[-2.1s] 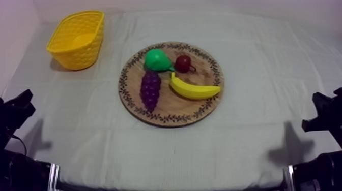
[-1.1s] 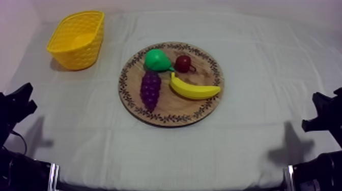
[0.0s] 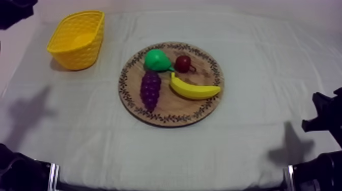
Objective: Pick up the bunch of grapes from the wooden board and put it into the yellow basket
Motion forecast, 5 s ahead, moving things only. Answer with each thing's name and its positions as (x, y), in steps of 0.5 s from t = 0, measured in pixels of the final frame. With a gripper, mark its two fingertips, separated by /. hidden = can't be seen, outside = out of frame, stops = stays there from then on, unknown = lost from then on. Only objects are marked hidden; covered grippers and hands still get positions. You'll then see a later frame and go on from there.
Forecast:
robot's left gripper: (35, 7)/(35, 7) outside outside (131, 38)/(131, 38) (135, 68)/(135, 68) (135, 81)/(138, 82) (119, 81)/(154, 87) (119, 78)/(159, 86) (125, 85)/(161, 93) (128, 88)/(161, 97) (131, 90)/(159, 98)

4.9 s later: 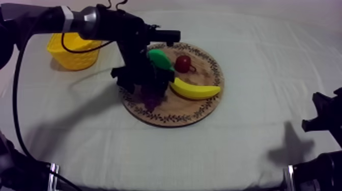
purple bunch of grapes: (152, 92) (149, 90) (146, 87) (122, 73) (83, 51) (43, 29) (58, 17) (68, 25) (78, 40) (80, 44) (81, 44)
robot's left gripper: (131, 89)/(160, 97) (135, 92)/(155, 97) (136, 89)/(157, 95) (112, 68)/(136, 70) (58, 64)/(78, 63) (35, 37)/(52, 34) (50, 21)/(66, 18) (63, 36)/(79, 33) (61, 34)/(84, 31) (61, 31)/(88, 27) (59, 35)/(76, 33)

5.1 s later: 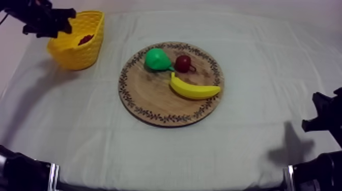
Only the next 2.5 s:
robot's left gripper: (55, 38)/(71, 36) (42, 66)/(46, 66) (30, 87)/(30, 87) (20, 89)/(20, 89) (24, 96)/(25, 96) (30, 95)/(30, 95)

